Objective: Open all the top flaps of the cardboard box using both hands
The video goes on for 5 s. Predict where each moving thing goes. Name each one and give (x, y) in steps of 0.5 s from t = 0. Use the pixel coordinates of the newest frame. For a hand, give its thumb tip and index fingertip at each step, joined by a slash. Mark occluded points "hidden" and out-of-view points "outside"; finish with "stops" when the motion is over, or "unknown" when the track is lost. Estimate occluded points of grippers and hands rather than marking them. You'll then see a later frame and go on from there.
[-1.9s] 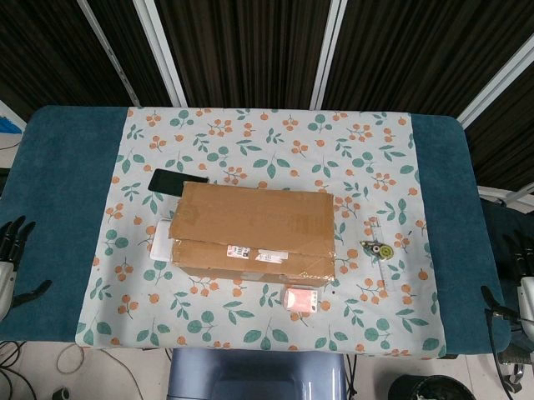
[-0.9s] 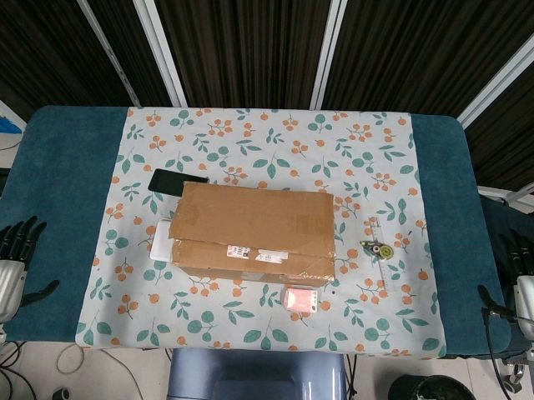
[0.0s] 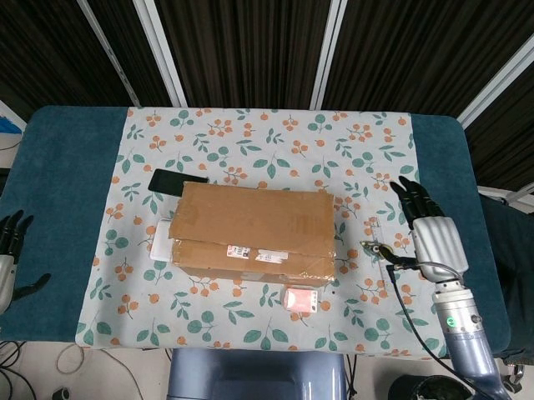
brown cardboard box: (254, 234) (254, 234) (254, 234) (254, 234) (254, 234) (255, 217) (254, 233) stops
left robot hand: (49, 275)/(33, 217) (51, 269)/(29, 211) (50, 267)/(25, 208) (49, 267)/(23, 208) (48, 267)/(22, 208) (47, 266)/(20, 208) (57, 261)/(36, 203) (96, 239)/(89, 188) (160, 208)/(175, 176) (207, 196)/(227, 180) (225, 201)/(241, 195)
right robot hand: (381, 248)/(390, 182) (357, 262)/(363, 198) (326, 265)/(330, 201) (313, 254)/(314, 191) (320, 213)/(325, 146) (342, 151)/(355, 86) (397, 162)/(403, 117) (462, 217)/(468, 172) (472, 225)/(479, 181) (478, 228)/(487, 185) (479, 227)/(490, 185)

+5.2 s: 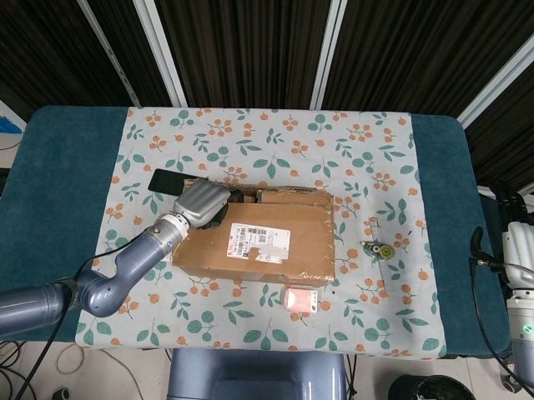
brown cardboard box: (254, 233) (255, 233) (256, 234) (255, 237) (254, 245) stops
left robot hand: (228, 204)/(242, 201) (228, 203)/(246, 201) (228, 218)/(252, 217) (230, 255)/(256, 260) (219, 281)/(243, 270) (152, 268)/(161, 217) (66, 254)/(48, 192) (60, 254)/(34, 193) stops
right robot hand: (479, 227)/(490, 185) (473, 229)/(482, 185) (471, 229)/(481, 187) (471, 230)/(481, 186) (470, 229)/(481, 185) (442, 224)/(449, 178) (405, 211)/(395, 164) (311, 217)/(285, 202) (266, 233)/(244, 224) (258, 246)/(239, 239) (262, 248)/(244, 238)

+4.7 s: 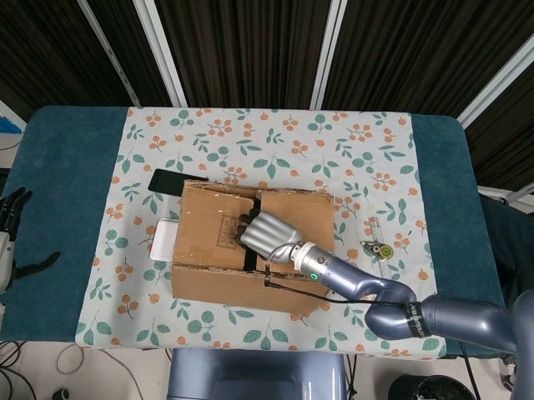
left robot hand: (59, 253)/(32, 193) (62, 255)/(35, 193) (65, 256)/(38, 193) (66, 257)/(40, 194) (67, 257)/(41, 195) stops
right robot hand: (257, 250)/(238, 242) (265, 247)/(248, 236) (270, 239)/(254, 228) (275, 236)/(258, 222) (283, 230)/(266, 211) (292, 224)/(277, 199) (299, 218)/(284, 191) (308, 214)/(290, 185) (318, 211)/(299, 179) (327, 209)/(309, 174) (340, 206)/(321, 169)

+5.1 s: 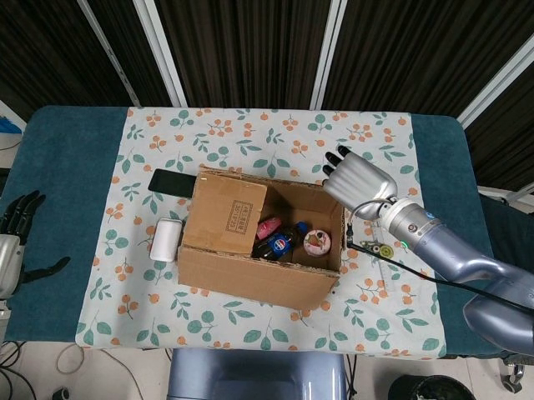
left robot hand: (69, 258)/(45, 196) (70, 258)/(46, 196) (71, 260)/(48, 197) (85, 255)/(72, 193) (118, 234)/(125, 182) (190, 210)/(213, 184) (246, 218)/(277, 208) (258, 231)/(283, 226) (254, 221)/(281, 214) (219, 200)/(251, 185) (135, 198)/(166, 177)
right robot hand: (343, 205)/(324, 168) (363, 202)/(342, 163) (401, 204)/(382, 165) (431, 203)/(410, 153) (452, 242)/(460, 183) (458, 252)/(475, 193) (461, 249)/(482, 192) (465, 244)/(484, 191) (464, 243)/(479, 192) (460, 245)/(475, 192) (450, 248)/(462, 197)

